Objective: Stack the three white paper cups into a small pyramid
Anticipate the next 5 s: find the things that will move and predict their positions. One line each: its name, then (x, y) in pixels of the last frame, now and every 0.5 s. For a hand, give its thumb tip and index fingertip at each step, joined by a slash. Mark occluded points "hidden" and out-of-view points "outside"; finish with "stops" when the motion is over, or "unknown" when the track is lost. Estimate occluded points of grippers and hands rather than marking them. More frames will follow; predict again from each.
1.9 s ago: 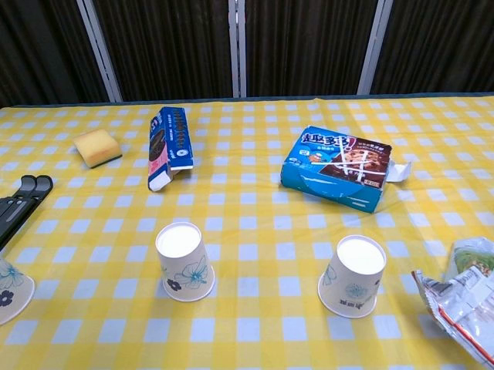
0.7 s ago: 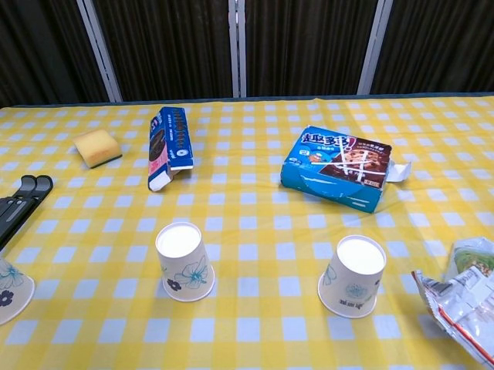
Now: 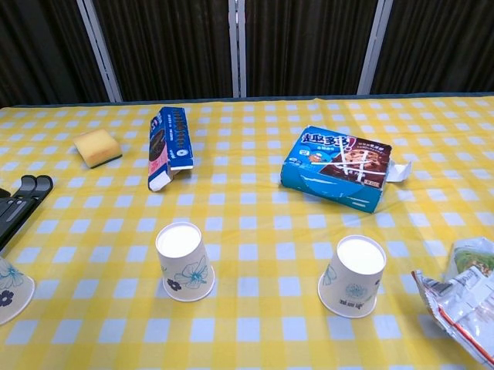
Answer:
white paper cup with black-marked base: (2, 285) (2, 285) (5, 283) (16, 259) (79, 247) (128, 251) (146, 258) stops
white paper cup with blue flower: (184, 261) (184, 261) (184, 261) (184, 261) (184, 261) (192, 263) (199, 267) stops
left robot hand: outside outside outside (0, 264)/(8, 222) (55, 253)/(75, 214) (103, 253)/(127, 216) (122, 263)/(150, 217) (104, 262)/(155, 175) (0, 243)/(46, 144) outside outside
right robot hand: outside outside outside outside outside outside outside outside outside (463, 236)/(411, 132) (366, 250)/(312, 165)

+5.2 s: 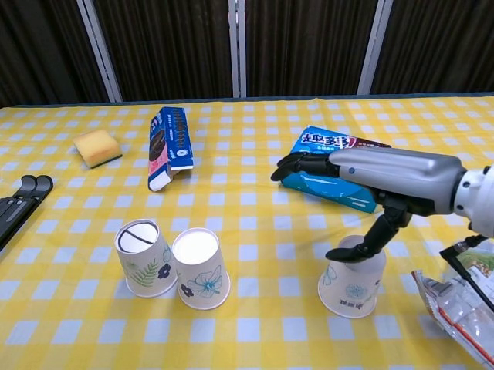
white paper cup with printed text: (352, 276) (352, 276) (352, 276) (349, 271) (325, 246) (258, 209) (194, 206) (171, 203) (158, 224) stops
right robot hand: (326, 255)/(272, 179) (351, 253)/(298, 190) (377, 270)/(323, 211) (370, 281)/(327, 234) (340, 251)/(310, 219) (269, 215)/(242, 177) (199, 213)/(176, 169) (175, 210)/(152, 167) (160, 232)/(137, 187) (175, 233)/(132, 158) (292, 187)/(244, 105)

